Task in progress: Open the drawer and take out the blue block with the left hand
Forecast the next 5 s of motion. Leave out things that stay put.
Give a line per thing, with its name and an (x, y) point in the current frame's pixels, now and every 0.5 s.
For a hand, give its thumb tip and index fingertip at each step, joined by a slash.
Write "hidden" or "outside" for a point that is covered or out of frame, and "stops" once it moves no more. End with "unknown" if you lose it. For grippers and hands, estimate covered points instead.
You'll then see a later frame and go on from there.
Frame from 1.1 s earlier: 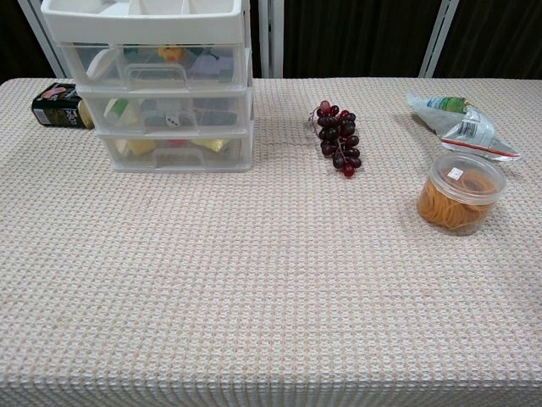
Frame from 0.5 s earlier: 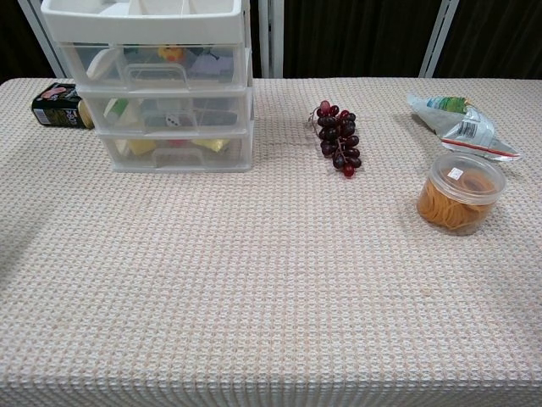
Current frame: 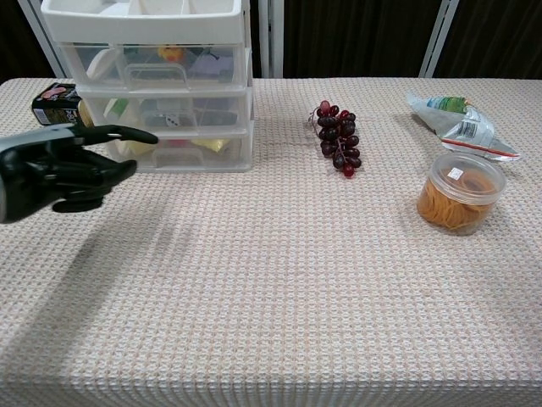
clear plastic drawer: (168, 110) (168, 110) (168, 110) (169, 108) (167, 109) (163, 114) (163, 120) (163, 120) (163, 120) (161, 124) (159, 137)
blue and white block: hidden hidden hidden hidden hidden (164, 105) (165, 112) (165, 112) (165, 112) (163, 117) (160, 132)
left robot hand: (157, 140)/(135, 165) (185, 126)/(177, 145) (188, 123)/(180, 137) (191, 117)/(181, 130) (188, 119)/(177, 131) (180, 126)/(169, 139) (175, 147)/(164, 162) (106, 153)/(122, 127) (123, 141)/(136, 98) (127, 160)/(139, 130) (120, 184)/(136, 151)

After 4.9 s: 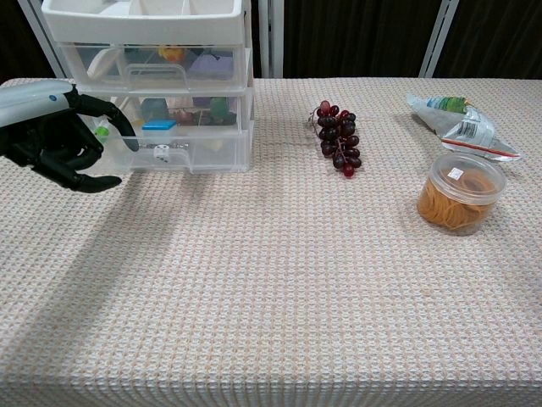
blue and white block: (159, 131) (162, 140) (159, 145) (159, 145) (159, 145) (159, 145) (159, 145) (156, 123) (187, 118) (246, 203) (240, 256)
left robot hand: (120, 181)/(135, 149) (118, 196)/(138, 160) (78, 179)/(114, 122) (122, 129)/(164, 91) (127, 140)/(173, 109) (128, 157)/(177, 130) (140, 154)/(178, 141) (142, 132)/(175, 120) (169, 131)/(209, 112) (226, 212)/(268, 196) (209, 252)/(268, 217)

